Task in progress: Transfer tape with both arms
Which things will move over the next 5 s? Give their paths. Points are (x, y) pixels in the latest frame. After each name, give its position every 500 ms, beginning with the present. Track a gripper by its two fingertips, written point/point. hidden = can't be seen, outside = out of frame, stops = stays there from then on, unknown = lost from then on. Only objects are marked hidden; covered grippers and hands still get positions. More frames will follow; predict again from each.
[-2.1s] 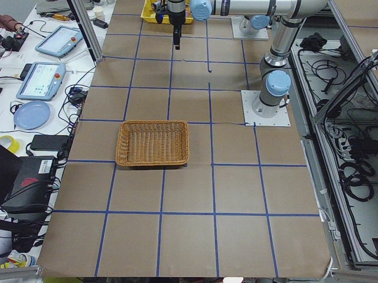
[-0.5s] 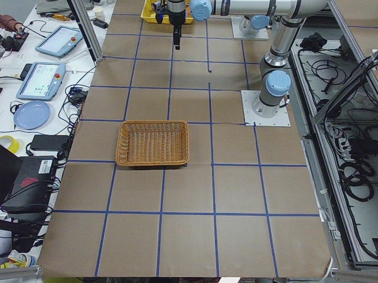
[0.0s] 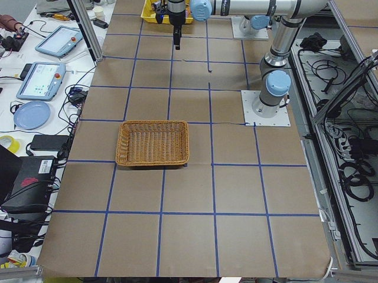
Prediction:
yellow tape roll: hidden hidden hidden hidden hidden hidden hidden (155, 3) (155, 16) (157, 32) (161, 44)
robot's right gripper: outside outside outside outside (169, 1)/outside (171, 6)/(170, 1) (170, 4)/(170, 3) outside (155, 10)/(154, 8) (158, 37)/(158, 35) (165, 53)/(165, 51)

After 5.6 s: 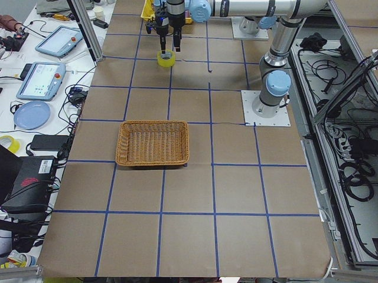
yellow tape roll: (166, 58) (166, 58) (166, 58) (166, 58) (166, 58) (166, 58) (165, 58) (164, 66) (162, 82) (160, 99) (159, 115)
robot's left gripper: (178, 52)/(180, 40) (177, 50)/(178, 38) (166, 50)/(167, 37) (160, 55)/(161, 43) (160, 62)/(161, 50) (167, 69)/(168, 58) (166, 68)/(167, 59) (165, 66)/(165, 63) (159, 81)/(160, 78) (156, 104)/(157, 101) (159, 135)/(160, 131)
robot's right gripper: (164, 53)/(164, 48) (165, 26)/(166, 18) outside outside stops

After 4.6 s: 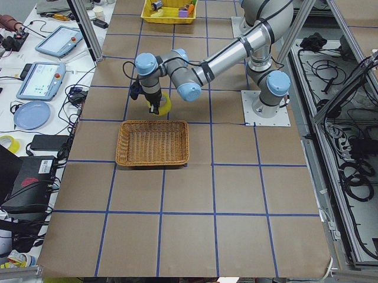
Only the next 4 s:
yellow tape roll: (159, 104) (158, 120) (157, 136) (157, 148) stops
robot's left gripper: (157, 114)/(158, 111) (159, 142)/(160, 138) (156, 156)/(157, 152) (149, 149)/(151, 138) (147, 121)/(149, 106) (159, 83)/(159, 70) (171, 61)/(172, 48) (174, 55)/(176, 42) (175, 53)/(177, 41)

